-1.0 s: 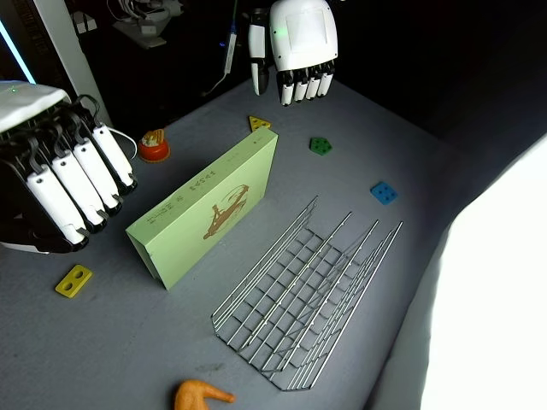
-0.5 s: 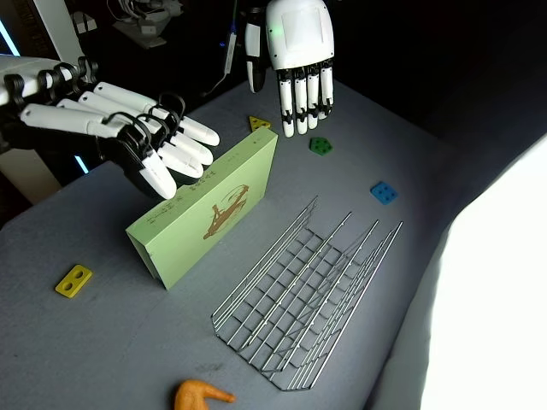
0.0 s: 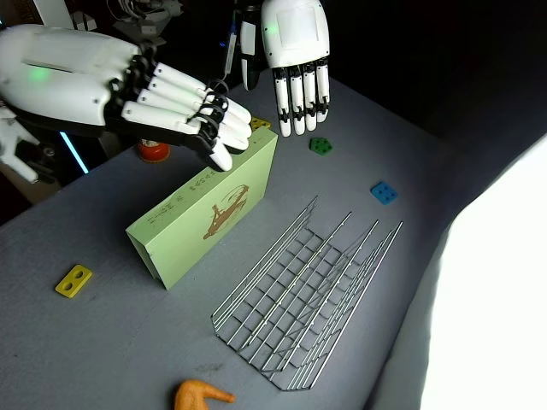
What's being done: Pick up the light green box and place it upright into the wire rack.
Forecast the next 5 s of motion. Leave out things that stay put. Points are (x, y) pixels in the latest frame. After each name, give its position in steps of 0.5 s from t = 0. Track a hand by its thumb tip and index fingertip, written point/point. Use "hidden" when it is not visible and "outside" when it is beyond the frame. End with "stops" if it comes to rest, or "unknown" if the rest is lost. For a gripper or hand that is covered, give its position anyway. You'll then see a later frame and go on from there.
light green box: (208, 205) (208, 205) (206, 204) (201, 203) (197, 206) (201, 205) (218, 194) (235, 194) (252, 207) (267, 213) (274, 211)
left robot hand: (171, 141)/(250, 119) (183, 157)/(266, 151) (191, 168)/(267, 174) (193, 173)/(245, 182) (193, 176)/(232, 189) (197, 172)/(240, 185) (213, 155)/(262, 165) (228, 151)/(281, 160) (245, 168)/(297, 176) (259, 179)/(310, 186) (267, 176)/(319, 183)
right robot hand: (249, 89)/(286, 135) (248, 89)/(285, 135) (247, 89)/(284, 136) (247, 88)/(284, 135) (246, 88)/(283, 135) (244, 89)/(279, 136) (244, 89)/(279, 136) (241, 89)/(279, 136) (233, 90)/(279, 136) stops

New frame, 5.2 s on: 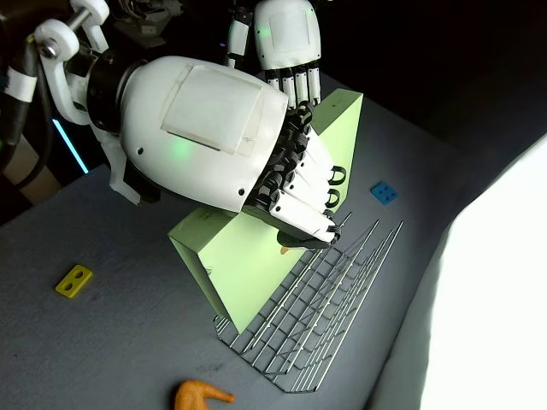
light green box: (276, 209) (287, 207) (287, 221) (285, 235) (284, 245) (283, 253) (285, 256) (286, 259) stops
left robot hand: (269, 173)/(322, 179) (280, 173)/(333, 180) (280, 191)/(331, 200) (278, 209)/(326, 219) (276, 221)/(323, 233) (275, 231)/(322, 246) (273, 232)/(324, 249) (272, 232)/(326, 252) (273, 234)/(355, 249) (273, 235)/(385, 246) (252, 192)/(363, 175)

